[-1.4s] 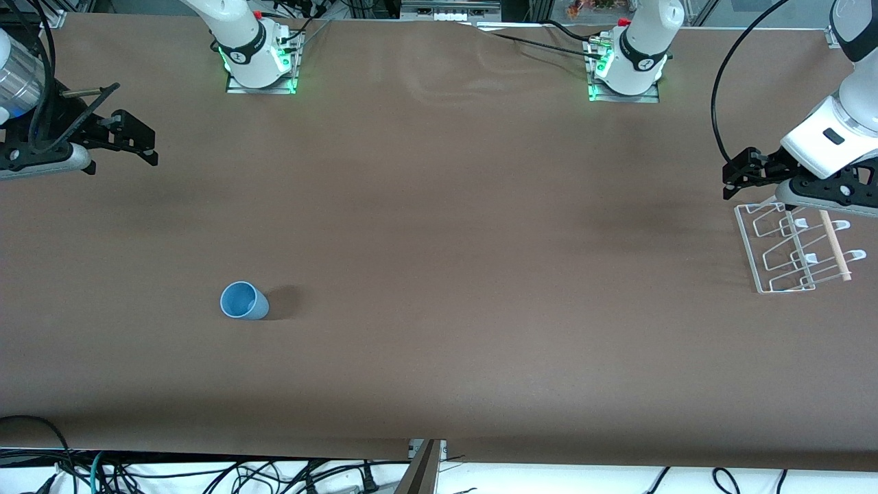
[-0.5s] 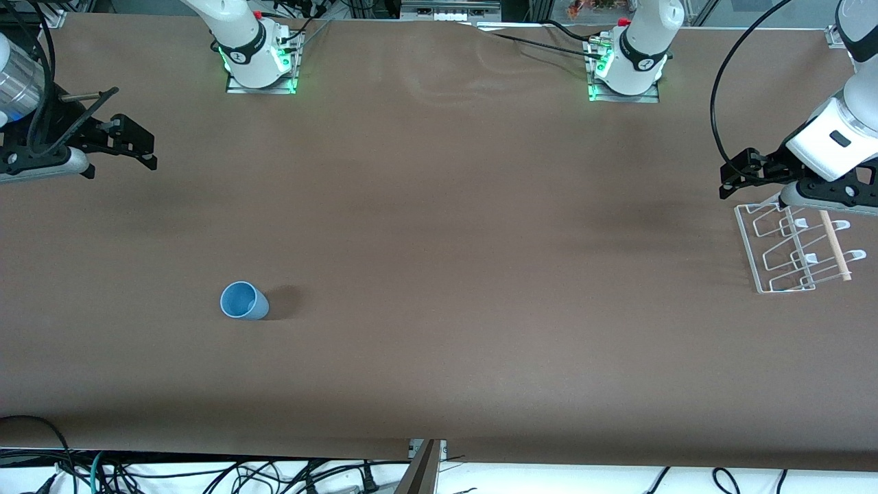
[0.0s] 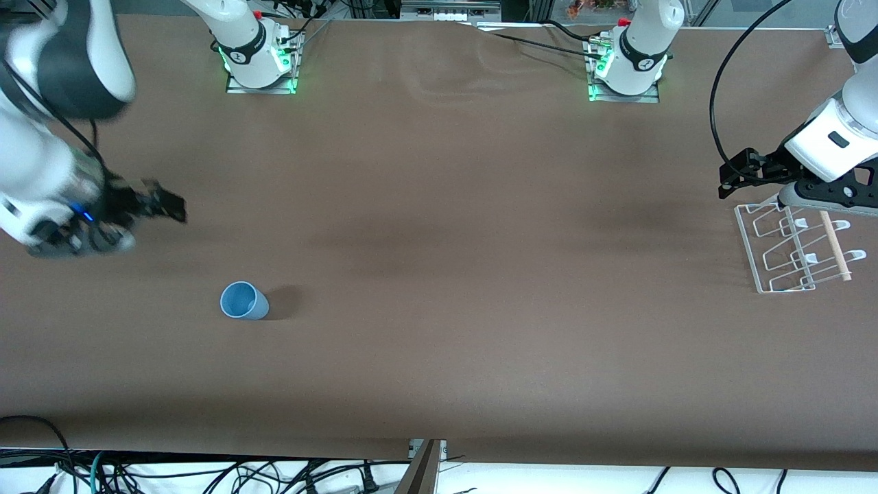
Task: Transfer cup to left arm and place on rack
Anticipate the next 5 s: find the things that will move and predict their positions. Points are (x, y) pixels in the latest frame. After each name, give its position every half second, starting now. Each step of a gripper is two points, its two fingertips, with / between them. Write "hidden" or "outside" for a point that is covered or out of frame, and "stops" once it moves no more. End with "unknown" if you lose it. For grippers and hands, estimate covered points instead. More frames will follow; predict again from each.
blue cup: (244, 301) (244, 301) (244, 301) (244, 301) (280, 293) (318, 285) (388, 256) (470, 214) (501, 200) stops
robot's left gripper: (721, 194)/(776, 201) (720, 193)/(774, 201) (720, 193)/(774, 201) (720, 193)/(774, 201) (720, 193)/(774, 201) (720, 193)/(774, 201) (707, 190)/(760, 205) (639, 177)/(675, 207) (598, 171)/(613, 216) (565, 189)/(572, 239) (526, 188)/(532, 239)
robot's right gripper: (130, 220)/(180, 214) (187, 285)/(228, 278) (191, 307)/(232, 301) (212, 309)/(243, 305) (241, 306)/(244, 305) (282, 292)/(284, 292) (381, 256)/(382, 256) (470, 203)/(472, 204) (490, 199)/(491, 200) stops

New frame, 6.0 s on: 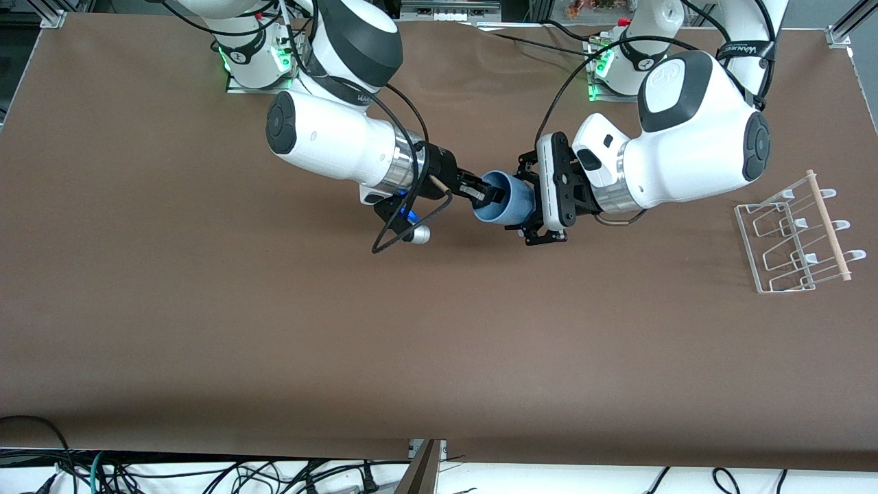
blue cup: (508, 199) (515, 195) (560, 203) (659, 215) (758, 226) (826, 240) (845, 241) (861, 243) (854, 243) (839, 248) (801, 258)
robot's left gripper: (503, 185)/(506, 226) (511, 180)/(514, 221) (560, 186)/(563, 226) (655, 201)/(662, 238) (769, 208)/(780, 246) (833, 231)/(843, 268) (855, 217)/(873, 251) (862, 233)/(876, 266) (853, 233)/(866, 264) (844, 235)/(857, 265) (842, 232)/(859, 270)
robot's right gripper: (500, 195)/(501, 196) (460, 202)/(479, 218) (285, 175)/(315, 199) (119, 133)/(175, 138) (122, 177)/(173, 175) (134, 155)/(186, 156) (135, 152)/(188, 154) (133, 152)/(187, 153) (130, 155)/(184, 157) (122, 155)/(177, 158) (112, 140)/(171, 145)

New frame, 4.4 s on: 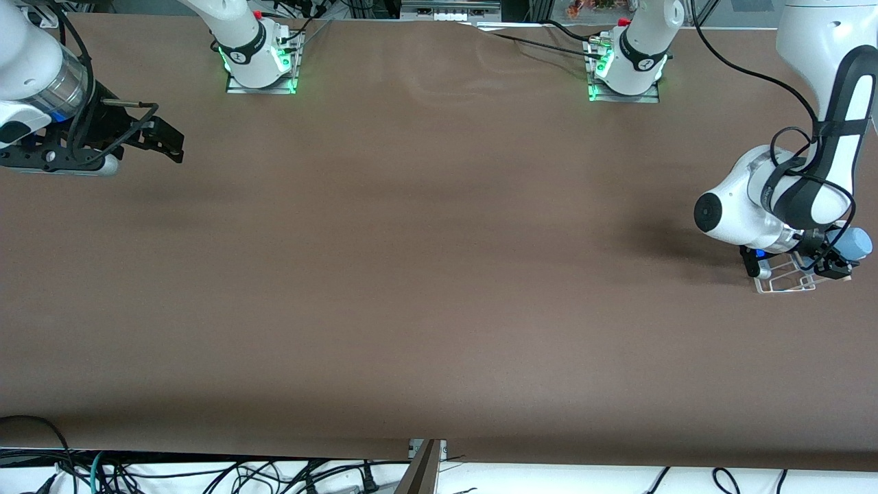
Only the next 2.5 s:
blue cup: (846, 246) (808, 256) (786, 262) stops
robot's left gripper: (844, 235)/(857, 265) (841, 232)/(857, 270) (823, 224)/(855, 258) (755, 217)/(803, 246) (697, 200)/(752, 220) (721, 198)/(774, 204)
robot's right gripper: (124, 155)/(178, 158) (109, 141)/(168, 146) (118, 139)/(178, 143) stops

